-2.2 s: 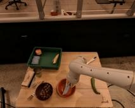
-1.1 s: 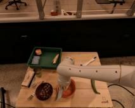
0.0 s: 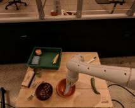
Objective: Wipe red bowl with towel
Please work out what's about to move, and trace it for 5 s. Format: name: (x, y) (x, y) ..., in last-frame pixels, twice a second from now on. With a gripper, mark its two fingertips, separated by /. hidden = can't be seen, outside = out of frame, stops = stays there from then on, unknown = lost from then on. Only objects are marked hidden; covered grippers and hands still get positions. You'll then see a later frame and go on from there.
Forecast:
blue-grey towel: (67, 89) (62, 91) (62, 95) (66, 93) (67, 89) (62, 91) (61, 96) (64, 92) (67, 89) (65, 92) (61, 96)
robot's right gripper: (70, 86)/(69, 86) (63, 86)/(62, 86) (63, 95)/(62, 95) (71, 93)/(70, 92) (69, 86)/(68, 86) (63, 88)/(62, 87) (64, 95)/(63, 95) (71, 93)/(70, 93) (71, 87)/(70, 87) (64, 87)/(63, 87) (62, 94)/(61, 94)

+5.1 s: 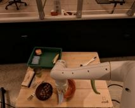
blue-grey towel: (61, 97) (69, 96) (71, 91) (66, 90) (62, 93) (66, 95) (69, 93) (67, 91) (65, 91) stops
robot's right gripper: (63, 95)/(62, 95) (72, 95)/(71, 95) (74, 88)/(73, 88) (68, 86)/(67, 86) (64, 90)/(63, 90) (68, 94)/(67, 94) (72, 90)/(71, 90) (68, 88)/(67, 88) (66, 88)/(65, 88) stops

